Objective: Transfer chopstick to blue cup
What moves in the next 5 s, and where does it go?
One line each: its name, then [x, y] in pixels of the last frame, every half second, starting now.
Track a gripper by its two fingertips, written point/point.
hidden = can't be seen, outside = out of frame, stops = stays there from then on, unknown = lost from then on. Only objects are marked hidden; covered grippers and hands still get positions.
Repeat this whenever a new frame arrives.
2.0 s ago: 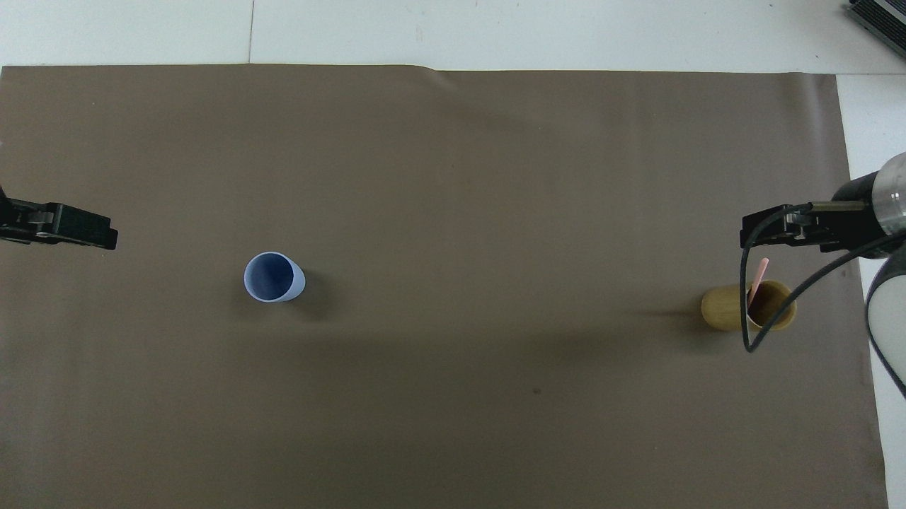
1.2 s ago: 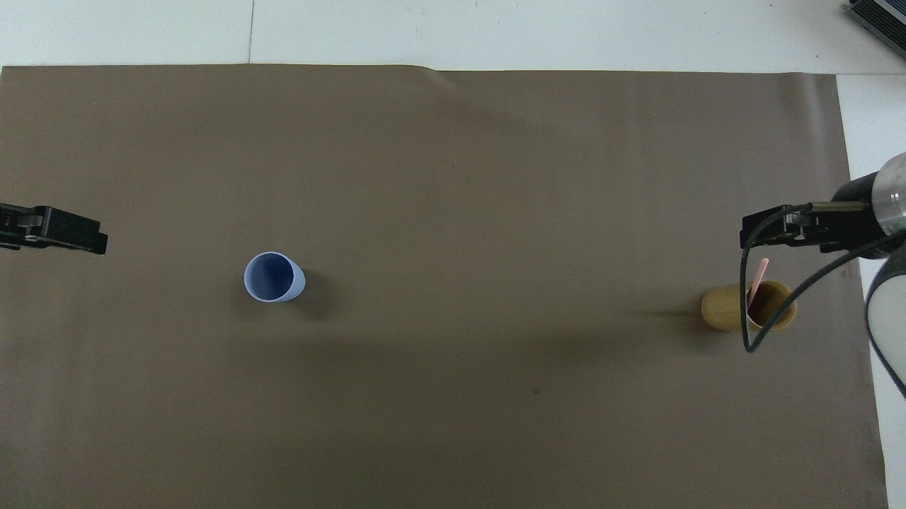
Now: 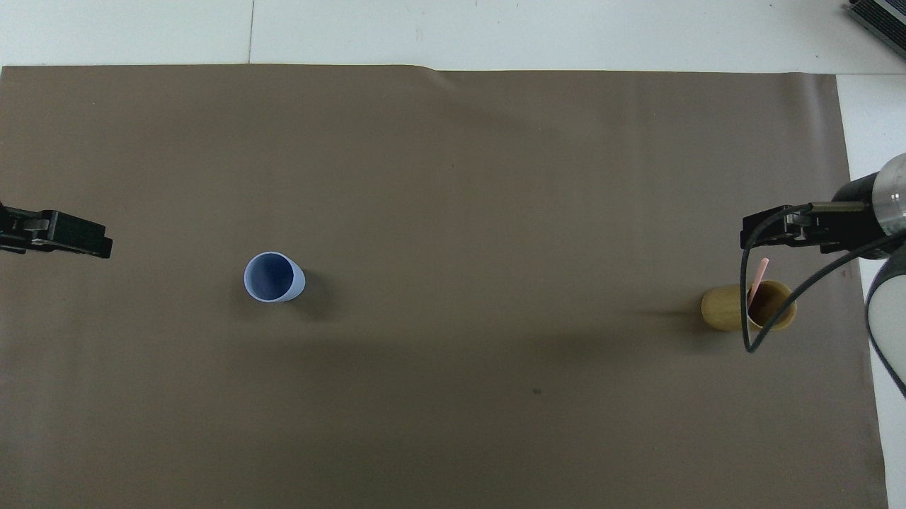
blue cup: [275, 279] [275, 279] [275, 279] [275, 279] [275, 279] [272, 271] [300, 262] [392, 284] [455, 297] [475, 302] [471, 298]
robot's left gripper: [101, 247]/[20, 243] [143, 263]/[71, 259] [215, 262]/[155, 265] [255, 262]/[201, 269] [268, 280]/[216, 286] [259, 274]/[247, 275] [270, 254]/[267, 254] [374, 280]/[371, 279] [437, 288]/[434, 288] [454, 296]/[452, 296] [448, 291]/[446, 291]
robot's right gripper: [823, 243]/[747, 239] [825, 243]/[749, 239] [825, 243]/[749, 239] [825, 243]/[750, 240] [825, 243]/[750, 240] [826, 244]/[750, 240] [826, 244]/[750, 240] [825, 243]/[749, 239] [788, 232]/[723, 229] [805, 249]/[745, 253] [784, 255]/[753, 258]

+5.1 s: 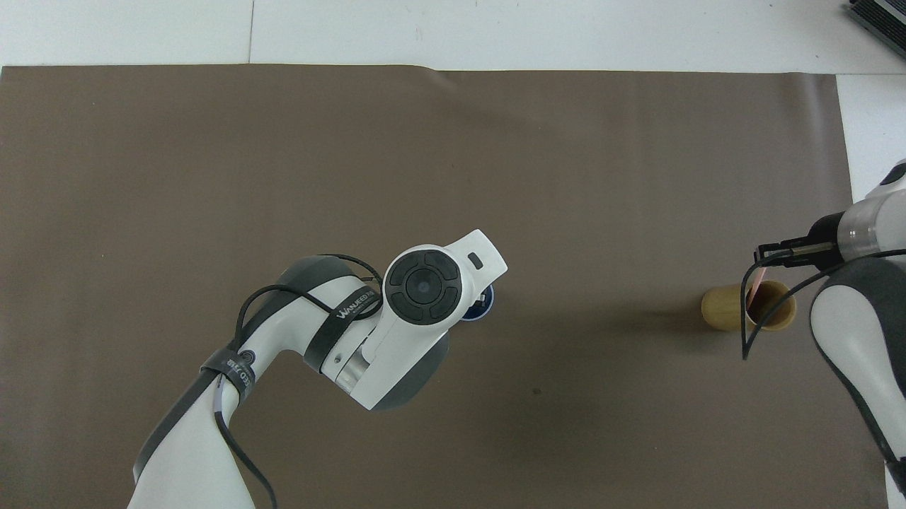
pink chopstick: [753, 290] [752, 300] [774, 296] [789, 288] [737, 289] [638, 272] [550, 254] [516, 270] [501, 278] [489, 281] [487, 281]
tan bamboo holder: [747, 307] [729, 320] [726, 321] [726, 321] [726, 321] [726, 321] [726, 321] hidden [726, 321] stops
robot's left gripper: [447, 290]/[444, 289] [447, 280]/[420, 278] [428, 248]/[369, 249] [292, 223]/[224, 229] [160, 214]/[86, 213] [128, 226]/[50, 220] [120, 230]/[41, 226] [91, 244]/[6, 240] stops
robot's right gripper: [777, 256]/[758, 258] [774, 260]/[768, 261] [822, 255]/[816, 255] [846, 237]/[838, 237] [805, 254]/[798, 251] [689, 239]/[684, 233] [604, 224]/[600, 218] [561, 248]/[556, 243] [545, 252]/[540, 247] [547, 267]/[522, 244] [614, 261]/[559, 225]

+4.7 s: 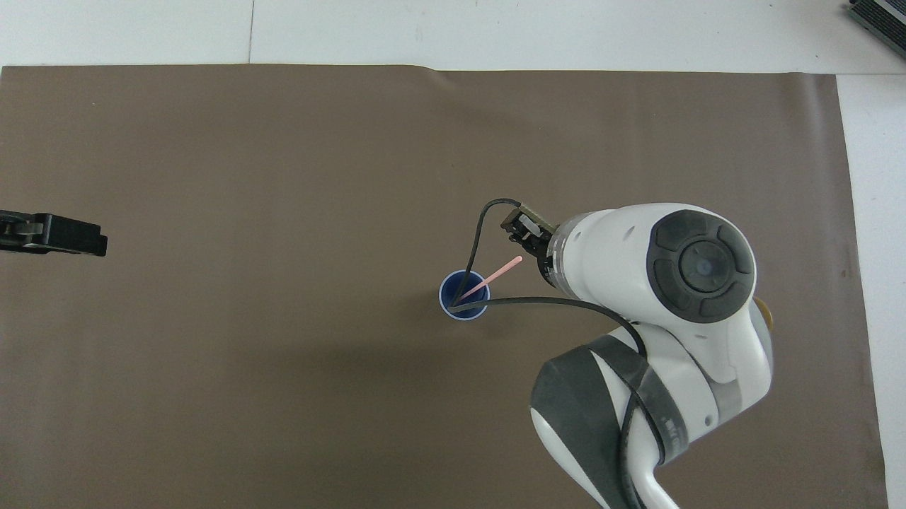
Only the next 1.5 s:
robot's right gripper: [558, 272]/[518, 237] [680, 250]/[617, 222] [790, 239]/[716, 231] [790, 229]/[717, 231]

